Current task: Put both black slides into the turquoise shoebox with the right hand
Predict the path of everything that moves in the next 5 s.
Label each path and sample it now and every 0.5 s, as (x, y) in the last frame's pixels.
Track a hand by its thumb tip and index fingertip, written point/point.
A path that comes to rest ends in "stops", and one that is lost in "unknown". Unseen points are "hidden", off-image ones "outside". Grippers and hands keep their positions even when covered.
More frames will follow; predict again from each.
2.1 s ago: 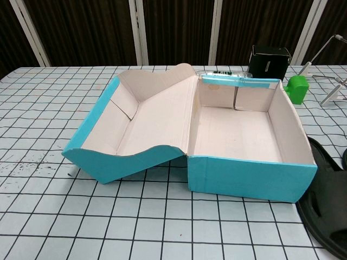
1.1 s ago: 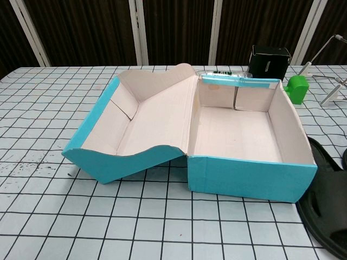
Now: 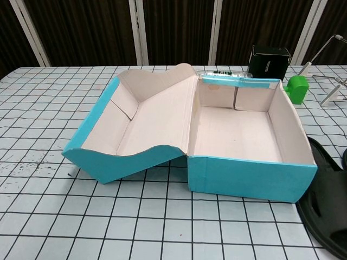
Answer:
black slide sandal: (329, 199) (329, 199) (329, 199) (329, 199) (329, 199) (329, 199) (328, 200) (327, 190) (330, 145) (312, 102) (279, 71)
right robot hand: outside (346, 198)/(339, 159) (346, 209)/(324, 166) (346, 208)/(321, 163) (346, 207)/(319, 164) (346, 208)/(317, 167) (346, 211)/(315, 171) (346, 198)/(316, 161) (346, 152)/(331, 121) (329, 102)/(318, 79) (299, 60)/(279, 45)

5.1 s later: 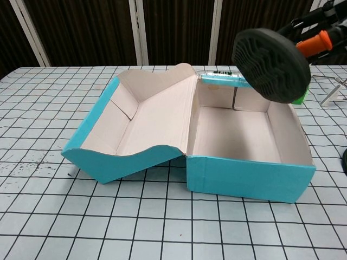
black slide sandal: (272, 65) (253, 63) (239, 70) (225, 76) (216, 80) (215, 89) (217, 101) (219, 113) (218, 121) (219, 125) (219, 127)
right robot hand: (293, 51)/(271, 38) (271, 54)/(261, 45) (256, 63)/(249, 55) (240, 70)/(234, 62) (230, 74)/(224, 66) (227, 83)/(223, 73) (228, 98)/(225, 83) (229, 114)/(226, 93) (225, 127)/(224, 102) (225, 139)/(224, 110) (224, 150)/(223, 117)

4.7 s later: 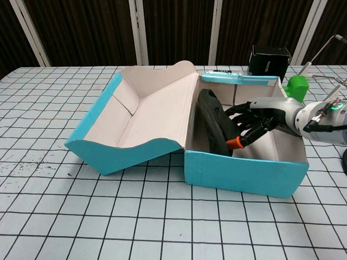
black slide sandal: (219, 126) (219, 128) (216, 128) (205, 133) (200, 132) stops
turquoise shoebox: (191, 127) (191, 127) (190, 128) (177, 134) (171, 136) stops
right robot hand: (225, 145)/(224, 113) (223, 153)/(222, 120) (219, 155)/(220, 120) (212, 156)/(210, 120) (210, 151)/(206, 114) (214, 156)/(205, 111) (222, 149)/(206, 106) (259, 104)/(241, 64) (346, 106)/(338, 74) outside outside

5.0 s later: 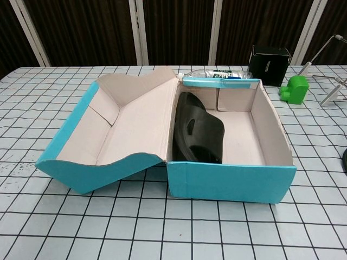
black slide sandal: (345, 161) (345, 161) (345, 161) (345, 162) (345, 162) (345, 162) (345, 163) (345, 166) (345, 164) (345, 153) (339, 129)

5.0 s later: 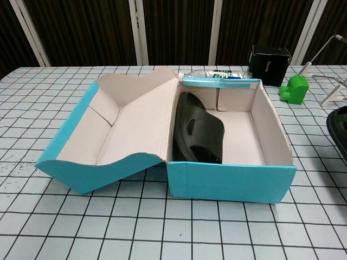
black slide sandal: (198, 133) (198, 133) (198, 133) (198, 133) (198, 133) (198, 133) (197, 134) (198, 135) (200, 138) (201, 142) (196, 142)
black slide sandal: (339, 129) (322, 100) (264, 51) (244, 63) (244, 87) (244, 107) (243, 121) (243, 128) (244, 134) (245, 138) (241, 135)
turquoise shoebox: (170, 135) (170, 135) (170, 135) (170, 135) (170, 135) (170, 135) (171, 137) (171, 138) (173, 141) (173, 145) (170, 145)
right robot hand: outside (343, 73)/(317, 46) (283, 37)/(271, 7) (262, 52)/(252, 14) (260, 76)/(250, 38) (258, 98)/(248, 59) (256, 115)/(246, 75) (254, 125)/(243, 86) (255, 133)/(243, 93) (255, 137)/(242, 96) (250, 133)/(238, 93)

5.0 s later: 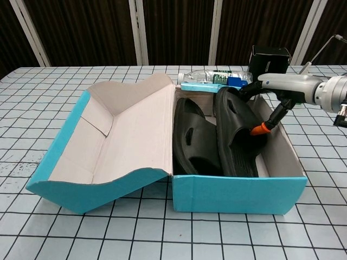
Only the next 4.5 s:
right robot hand: (250, 133)/(238, 93) (253, 129)/(232, 90) (249, 98)/(226, 68) (236, 75)/(220, 70) (218, 82)/(207, 91) (213, 99)/(204, 107) (230, 100)/(218, 104) (293, 81)/(271, 70) (331, 70)/(303, 50) outside

